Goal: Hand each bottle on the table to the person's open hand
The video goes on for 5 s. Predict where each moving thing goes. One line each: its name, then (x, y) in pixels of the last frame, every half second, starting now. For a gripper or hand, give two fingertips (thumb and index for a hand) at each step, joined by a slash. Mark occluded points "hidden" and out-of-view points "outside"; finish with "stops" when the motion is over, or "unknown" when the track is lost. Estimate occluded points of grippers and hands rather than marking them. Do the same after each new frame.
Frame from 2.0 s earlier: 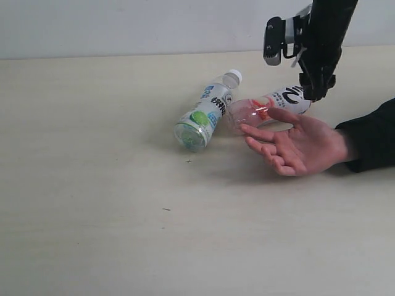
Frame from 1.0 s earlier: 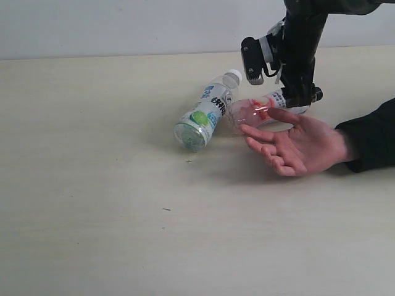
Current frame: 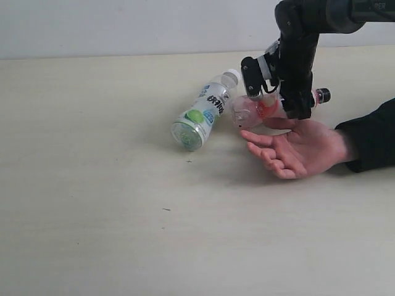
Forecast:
pink-label bottle with black cap: (278, 107) (290, 86) (328, 29) (327, 55) (311, 107) (308, 122) (309, 138) (307, 134) (304, 137) (303, 137) (299, 139)
lime-label bottle with white cap: (205, 111) (208, 112) (219, 115) (221, 116) (218, 115) (214, 113) (213, 113) (216, 114) (218, 115) (216, 114) (213, 113)
black robot gripper: (299, 118)/(293, 103) (310, 101)/(304, 86) (316, 52)/(339, 36) (315, 71)/(355, 56) (301, 123)/(341, 112) (297, 139)/(336, 128) (299, 156)/(338, 144) (296, 152)/(336, 140) (294, 151)/(337, 141) (296, 141)/(339, 135) (311, 112)/(355, 107)
person's hand: (265, 122)/(241, 133) (264, 121)/(241, 132) (266, 114)/(240, 129) (269, 110)/(240, 127) (272, 106)/(241, 125) (274, 107)/(242, 125) (275, 110)/(243, 127) (276, 111)/(244, 128) (276, 110)/(245, 125) (277, 110)/(245, 126) (278, 109)/(242, 129)

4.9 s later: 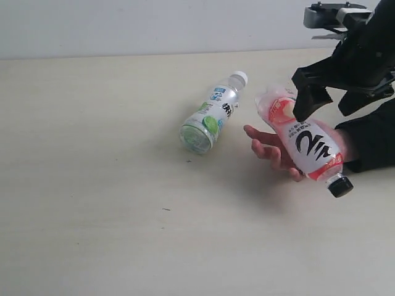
pink-label bottle with black cap: (301, 138) (293, 142) hidden hidden hidden hidden hidden hidden hidden hidden hidden
black robot gripper: (299, 121)/(344, 115) (357, 78)/(394, 74) outside outside outside outside outside outside outside outside outside
person's hand: (277, 110)/(244, 127) (281, 107)/(235, 138) outside outside outside outside outside outside outside outside (288, 73)/(258, 98)

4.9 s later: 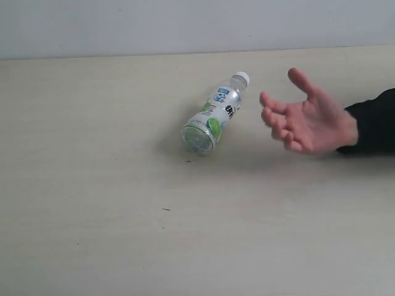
lime-label bottle with white cap: (215, 114) (214, 113) (214, 113) (214, 113) (215, 113) (214, 104) (212, 81) (225, 71) (304, 111) (283, 123) (280, 127)
black robot gripper: outside outside (316, 47)/(356, 46) (272, 65)/(313, 67) (227, 82)/(270, 88) (198, 86)/(240, 93) (192, 70)/(231, 73) (202, 66)/(238, 63) (275, 109)/(312, 96) (260, 125)/(296, 116) (256, 128)/(294, 120)
person's hand: (291, 70)/(262, 93) (278, 84)/(239, 116) (273, 90)/(232, 123) (273, 90)/(232, 124) (273, 90)/(232, 125) (273, 91)/(232, 125) (273, 91)/(232, 124) (273, 91)/(232, 124) (273, 91)/(232, 122) (274, 92)/(232, 121) (275, 91)/(235, 116)

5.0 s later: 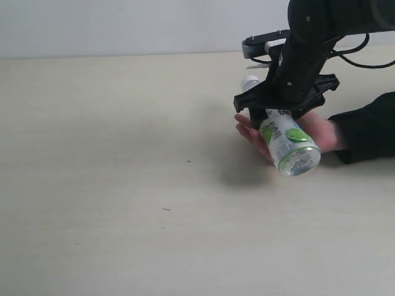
black robot gripper: (256, 128)/(294, 120) (293, 92)/(332, 81) outside outside outside outside outside outside outside outside outside

